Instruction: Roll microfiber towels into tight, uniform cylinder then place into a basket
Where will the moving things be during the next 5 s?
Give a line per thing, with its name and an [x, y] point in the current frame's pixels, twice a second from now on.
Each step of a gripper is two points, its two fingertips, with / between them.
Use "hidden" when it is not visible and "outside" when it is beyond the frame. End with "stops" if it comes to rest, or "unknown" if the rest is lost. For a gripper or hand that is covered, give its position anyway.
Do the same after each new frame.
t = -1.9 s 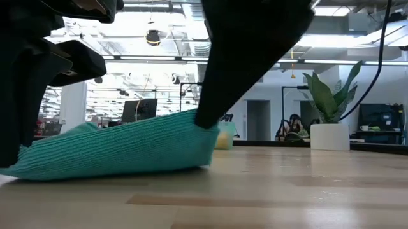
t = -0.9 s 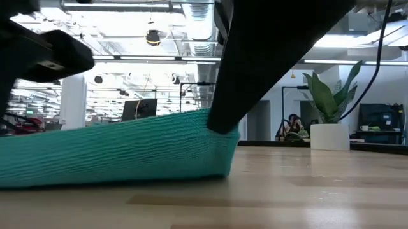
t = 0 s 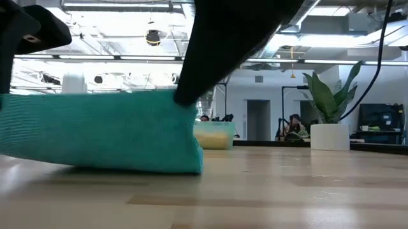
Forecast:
teal microfiber towel: [102, 131] [111, 147] [113, 148] [113, 147] [113, 147] [117, 148] [124, 149] [129, 153] [127, 153] [133, 150] [134, 149]
robot's left gripper: outside [46, 125]/[46, 125] [49, 126]/[47, 126] [51, 122]/[36, 127] [26, 65]/outside [73, 137]/[60, 145] [78, 123]/[67, 131] [89, 149]/[83, 157] [84, 156]/[78, 164] stops
robot's right gripper: [176, 106]/[177, 106] [198, 164]/[199, 164] [189, 166]/[190, 166] [190, 166]/[190, 166] [189, 167]/[190, 167] [190, 168]/[191, 168] [190, 169]/[191, 169] [191, 169]/[191, 169] [181, 171]/[189, 169] [215, 103]/[220, 99] [194, 83]/[193, 75]

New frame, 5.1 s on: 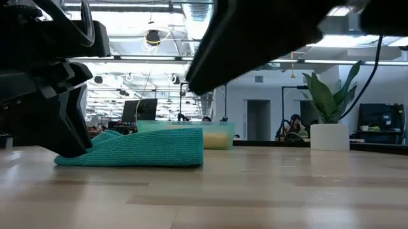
teal microfiber towel: [134, 149] [134, 149] [134, 149] [134, 149] [133, 150] [131, 150] [131, 149] [130, 149] [126, 148] [115, 146] [113, 145]
robot's left gripper: [83, 157]/[77, 165] [83, 157]/[77, 165] [83, 157]/[77, 165] [83, 157]/[77, 165] [83, 157]/[77, 165] [83, 157]/[77, 165] [83, 157]/[77, 165] [83, 157]/[77, 165] [84, 151]/[74, 165] [56, 125]/[30, 141] [22, 73]/outside
robot's right gripper: [189, 94]/[187, 84] [177, 136]/[174, 114] [167, 147]/[169, 128] [167, 132]/[170, 117] [159, 156]/[160, 135] [166, 168]/[169, 149] [168, 167]/[176, 154] [168, 163]/[168, 162] [168, 168]/[168, 167] [169, 177]/[170, 177] [169, 180]/[170, 180]

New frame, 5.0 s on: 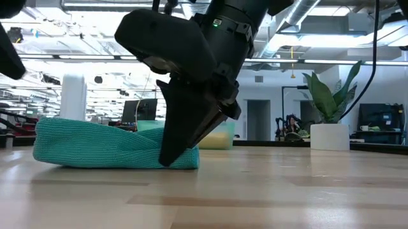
teal microfiber towel: [113, 145] [120, 149] [127, 152] [131, 153] [131, 154] [133, 152] [131, 153] [130, 153] [126, 151] stops
robot's left gripper: [22, 73]/outside [77, 118]/[54, 140] [86, 140]/[70, 160] [68, 155]/[51, 174] [57, 164]/[38, 183] [61, 164]/[45, 183] [61, 164]/[46, 183] [60, 165]/[46, 182] [58, 166]/[47, 181] [59, 166]/[48, 181] [65, 162]/[56, 177]
robot's right gripper: [169, 180]/[170, 180] [168, 183]/[170, 182] [168, 187]/[169, 186] [164, 191]/[173, 189] [199, 123]/[205, 130] [223, 107]/[207, 99] [167, 172]/[158, 140] [166, 195]/[165, 165] [187, 168]/[185, 146] [187, 186]/[188, 169] [190, 188]/[190, 186]

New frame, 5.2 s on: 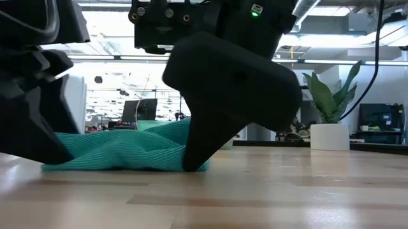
teal microfiber towel: [127, 150] [126, 148] [125, 148] [131, 148] [140, 149] [147, 151] [92, 160] [67, 155] [64, 151] stops
robot's left gripper: [76, 152]/[65, 172] [68, 121]/[47, 144] [43, 94]/outside [90, 134]/[63, 167] [100, 145]/[77, 173] [92, 160]/[87, 167] outside outside outside outside outside
robot's right gripper: [187, 184]/[188, 183] [188, 180]/[188, 180] [189, 182]/[189, 181] [190, 183]/[190, 183] [192, 184]/[192, 184] [197, 191]/[197, 190] [159, 227]/[160, 226] [107, 167]/[112, 167] [143, 180]/[156, 175] outside [45, 194]/[67, 177]

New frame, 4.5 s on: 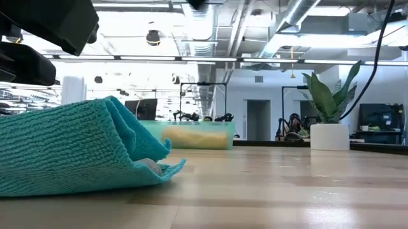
teal microfiber towel: [64, 151] [65, 151] [66, 150] [80, 151] [95, 151] [101, 158] [114, 160] [120, 155] [121, 157] [124, 163] [127, 163]
robot's left gripper: outside outside outside outside outside outside [22, 180]/[18, 182] [28, 176]/[25, 179] [30, 176]/[26, 178] [41, 173]/[38, 175] [52, 158]/[49, 160]
robot's right gripper: outside [45, 194]/[67, 177] [116, 169]/[123, 155] [171, 75]/[171, 69] [113, 81]/[118, 79] [150, 163]/[151, 162] [160, 202]/[160, 201] [174, 54]/[174, 54] [153, 145]/[154, 145] [162, 184]/[162, 183] [176, 210]/[176, 209]

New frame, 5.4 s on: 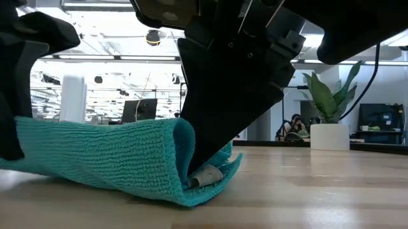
teal microfiber towel: [118, 160] [119, 159] [120, 159] [120, 160] [115, 163] [109, 167] [108, 167] [115, 164] [130, 162] [147, 162] [164, 162]
robot's left gripper: [27, 153]/[23, 155] [16, 106]/[11, 106] [36, 151]/[33, 152] [51, 148]/[25, 161] [56, 86]/[18, 91] outside outside [61, 171]/outside [100, 165]/[69, 183] [95, 176]/[67, 193] [121, 158]/[93, 171]
robot's right gripper: [178, 211]/[178, 210] [179, 212]/[179, 211] [181, 216]/[181, 215] [181, 217]/[181, 216] [181, 217]/[181, 216] [181, 217]/[182, 216] [181, 217]/[181, 216] [183, 220]/[183, 219] [187, 227]/[187, 226] [189, 207]/[189, 205] [208, 203]/[207, 201]

